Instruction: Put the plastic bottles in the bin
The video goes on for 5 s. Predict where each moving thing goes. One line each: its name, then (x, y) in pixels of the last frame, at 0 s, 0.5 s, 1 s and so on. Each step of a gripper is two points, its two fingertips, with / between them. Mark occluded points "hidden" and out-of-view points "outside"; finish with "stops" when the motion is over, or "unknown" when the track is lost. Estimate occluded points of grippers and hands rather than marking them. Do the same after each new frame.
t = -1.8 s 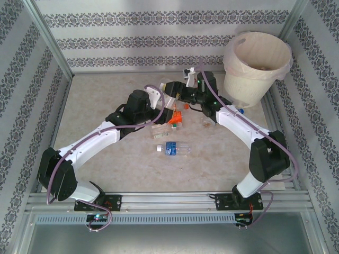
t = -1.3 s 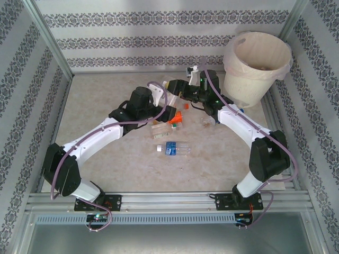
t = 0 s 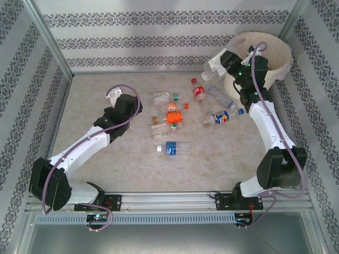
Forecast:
clear bottle with white label: (218, 63) (249, 37) hidden hidden hidden hidden hidden hidden hidden hidden hidden
blue-label bottle with white cap: (175, 148) (175, 148) (175, 148) (175, 148) (175, 148) (175, 148) (175, 148) (175, 148) (174, 148) (177, 139) (194, 99)
robot's left gripper: (115, 107)/(134, 100) (117, 111)/(136, 104) (117, 112)/(136, 105) (119, 113)/(138, 106) (122, 114)/(140, 108) (129, 114)/(147, 110) (129, 120)/(146, 112) (125, 126)/(141, 116) (123, 129)/(139, 119) (123, 129)/(138, 120) (126, 124)/(142, 115)
robot's right gripper: (225, 54)/(231, 59) (257, 29)/(262, 38) (267, 35)/(271, 44) (257, 38)/(262, 46) (234, 35)/(244, 43) (233, 30)/(248, 38) (192, 77)/(209, 71) (171, 149)/(175, 131) (173, 156)/(174, 143) (173, 148)/(175, 137) (190, 99)/(200, 94)

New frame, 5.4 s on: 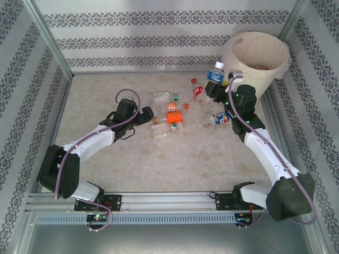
blue-label bottle with white cap: (213, 83) (248, 53) (263, 41) (264, 46) hidden hidden hidden hidden hidden hidden hidden
square clear bottle with green neck: (166, 130) (166, 130) (166, 130) (166, 130) (166, 129) (166, 129) (166, 130) (166, 130) (167, 123) (172, 113) (176, 104)
robot's left gripper: (133, 119)/(149, 113) (136, 118)/(152, 113) (136, 117)/(152, 112) (147, 113)/(164, 117) (151, 122)/(165, 132) (153, 127)/(166, 138) (153, 133)/(164, 145) (156, 136)/(163, 142) (158, 128)/(167, 133) (166, 113)/(175, 118) (169, 110)/(179, 114)
robot's right gripper: (208, 81)/(218, 82) (245, 45)/(253, 50) (259, 38)/(265, 45) (259, 43)/(269, 50) (255, 46)/(273, 56) (242, 44)/(263, 53) (218, 67)/(237, 73) (209, 85)/(228, 89) (201, 87)/(218, 91) (183, 94)/(196, 97) (173, 96)/(183, 100)

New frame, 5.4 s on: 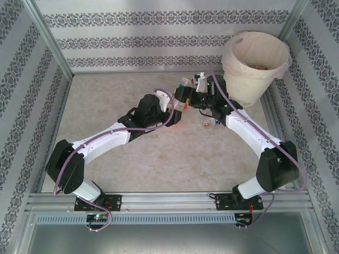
square clear bottle with green neck: (180, 96) (189, 92) (225, 55) (254, 40) (255, 51) hidden hidden hidden hidden hidden hidden
robot's left gripper: (171, 108)/(180, 112) (170, 102)/(186, 109) (148, 102)/(167, 103) (140, 106)/(159, 103) (133, 117)/(150, 110) (133, 123)/(149, 115) (149, 129)/(159, 116) (148, 125)/(157, 111) (138, 125)/(147, 110) (132, 126)/(141, 111) (129, 126)/(138, 111)
robot's right gripper: (174, 94)/(181, 97) (186, 87)/(193, 91) (223, 48)/(230, 54) (254, 32)/(258, 42) (263, 31)/(267, 47) (261, 30)/(267, 48) (222, 37)/(241, 43) (174, 102)/(185, 87) (168, 124)/(170, 109) (168, 127)/(169, 114) (163, 126)/(165, 115)

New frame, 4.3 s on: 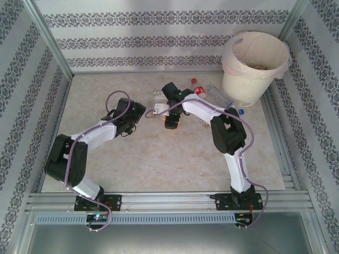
orange-label bottle with gold cap: (166, 117) (160, 119) (159, 119) (173, 97) (217, 64) (261, 47) (274, 42) hidden hidden (245, 63) (245, 63)
robot's left gripper: (133, 125)/(142, 110) (130, 127)/(140, 112) (124, 126)/(134, 111) (115, 119)/(129, 106) (122, 117)/(136, 106) (126, 117)/(140, 107) (127, 116)/(141, 106) (127, 115)/(142, 105) (130, 117)/(144, 107) (132, 117)/(146, 108) (134, 119)/(148, 109)
robot's right gripper: (169, 125)/(170, 112) (164, 125)/(165, 114) (162, 126)/(163, 117) (166, 110)/(171, 101) (208, 67)/(218, 66) (255, 40)/(261, 47) (270, 41)/(274, 52) (272, 40)/(279, 55) (260, 42)/(273, 57) (227, 72)/(242, 83) (223, 107)/(235, 121)

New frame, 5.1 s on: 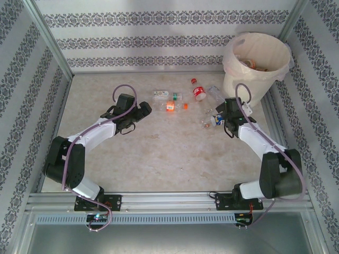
Pepsi bottle with blue cap: (222, 119) (222, 119) (222, 117) (227, 123) (227, 97) (226, 70) (251, 42) (260, 35) (257, 45) (251, 55) (245, 55)
robot's right gripper: (223, 109)/(233, 123) (219, 110)/(227, 123) (219, 112)/(224, 121) (225, 118)/(229, 124) (220, 101)/(226, 105) (218, 74)/(224, 76) (248, 42)/(254, 44) (258, 34)/(265, 37) (245, 35)/(257, 36) (236, 41)/(253, 42) (227, 37)/(244, 37)

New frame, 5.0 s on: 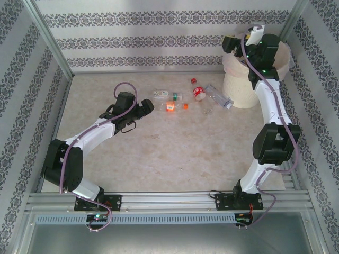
small clear bottle with orange cap: (172, 106) (172, 106) (172, 106) (172, 106) (172, 108) (173, 111) (181, 94) (208, 72) (243, 54) (271, 39) hidden
robot's left gripper: (136, 115)/(151, 107) (141, 116)/(155, 106) (135, 120)/(149, 109) (124, 121)/(139, 110) (122, 122)/(137, 110) (122, 123)/(137, 112) (123, 124)/(138, 112) (126, 123)/(141, 111) (129, 123)/(143, 112) (131, 125)/(145, 114) (133, 125)/(146, 114)
robot's right gripper: (226, 37)/(244, 37) (196, 60)/(210, 56) (169, 92)/(181, 81) (165, 113)/(171, 98) (166, 121)/(169, 108) (168, 118)/(170, 112) (169, 96)/(174, 92) (201, 63)/(207, 63) (244, 42)/(250, 46) (276, 33)/(282, 39) (280, 46)/(290, 50)

